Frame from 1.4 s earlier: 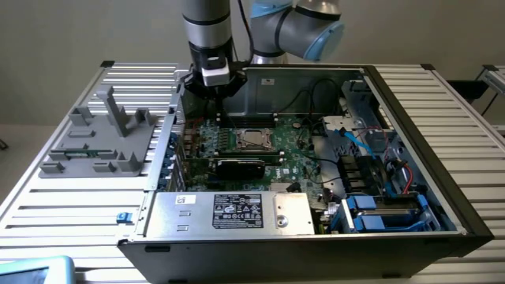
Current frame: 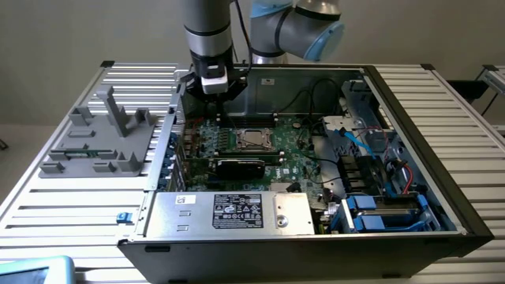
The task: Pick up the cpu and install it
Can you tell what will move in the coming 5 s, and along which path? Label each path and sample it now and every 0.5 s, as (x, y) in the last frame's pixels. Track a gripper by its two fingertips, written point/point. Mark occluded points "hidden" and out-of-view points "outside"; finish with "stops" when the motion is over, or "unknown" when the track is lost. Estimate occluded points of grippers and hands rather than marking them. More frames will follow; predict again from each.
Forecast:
metal CPU socket lever: (230, 115) (233, 115) (235, 114) (237, 114) (244, 116) (248, 118) stops
gripper: (220, 111)/(221, 111) (223, 110)/(224, 110) (228, 109)/(229, 109) (233, 108)/(234, 108) (236, 108)/(237, 108) stops

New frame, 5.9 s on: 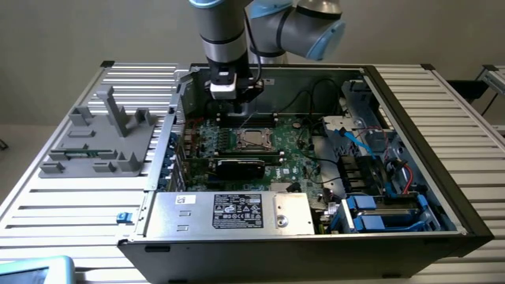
gripper: (238, 110)/(239, 110) (238, 112)/(239, 112) (238, 112)/(239, 112) (238, 112)/(239, 112) (238, 113)/(239, 113) (238, 114)/(239, 114) (239, 117)/(239, 117) (239, 120)/(240, 120) stops

